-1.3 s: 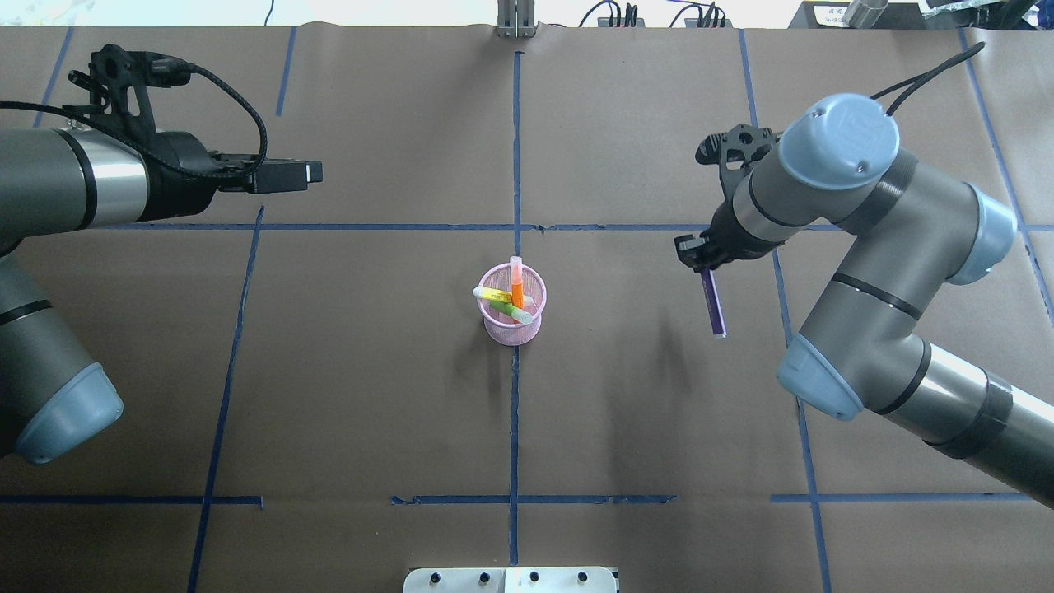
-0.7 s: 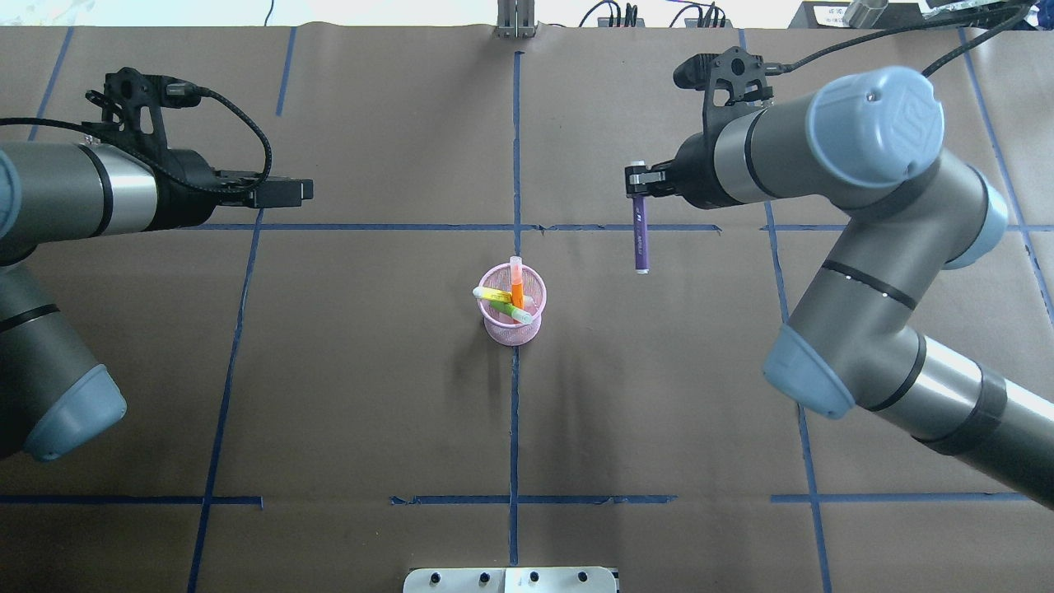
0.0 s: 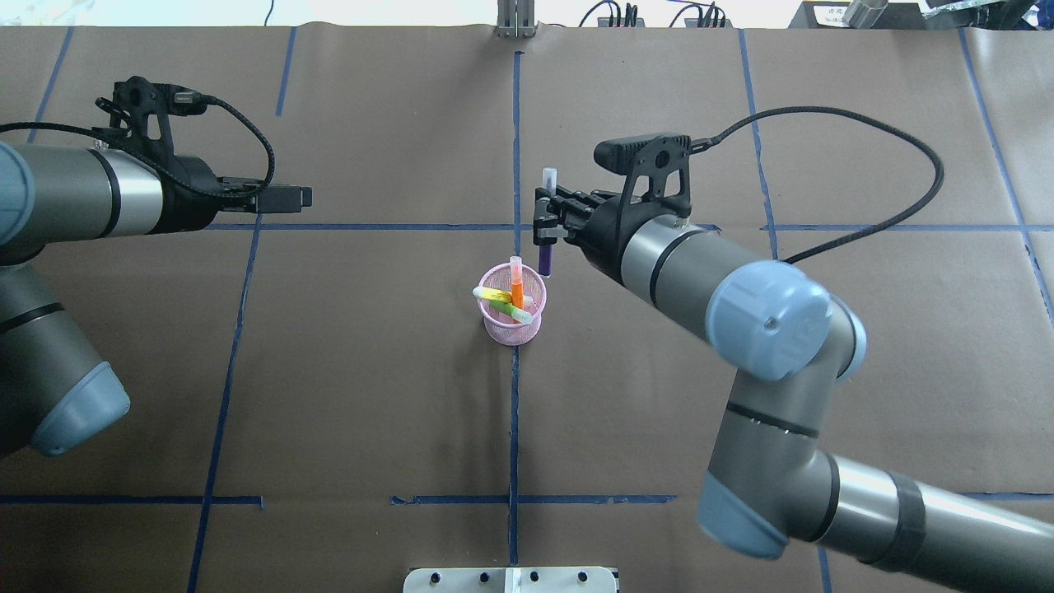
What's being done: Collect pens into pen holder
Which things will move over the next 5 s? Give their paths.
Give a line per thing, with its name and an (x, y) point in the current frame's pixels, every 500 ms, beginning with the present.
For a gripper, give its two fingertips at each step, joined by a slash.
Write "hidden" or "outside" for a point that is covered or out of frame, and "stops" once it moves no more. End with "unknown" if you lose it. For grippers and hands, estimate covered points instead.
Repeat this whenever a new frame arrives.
purple pen: (547, 221) (534, 247) hidden hidden hidden (525, 293) stops
robot's left gripper: (250, 189)/(309, 197) (238, 202)/(296, 209) (235, 205)/(292, 212) (235, 204)/(292, 212) (229, 204)/(287, 211) (156, 186)/(216, 197) (34, 164)/(102, 176) outside outside outside outside
robot's right gripper: (540, 198)/(552, 196) (525, 232)/(537, 229) (523, 249)/(535, 245) (498, 249)/(525, 241) (466, 253)/(532, 234) (496, 249)/(567, 226) (635, 199)/(707, 181) (832, 164)/(905, 149) (1009, 200)/outside outside outside

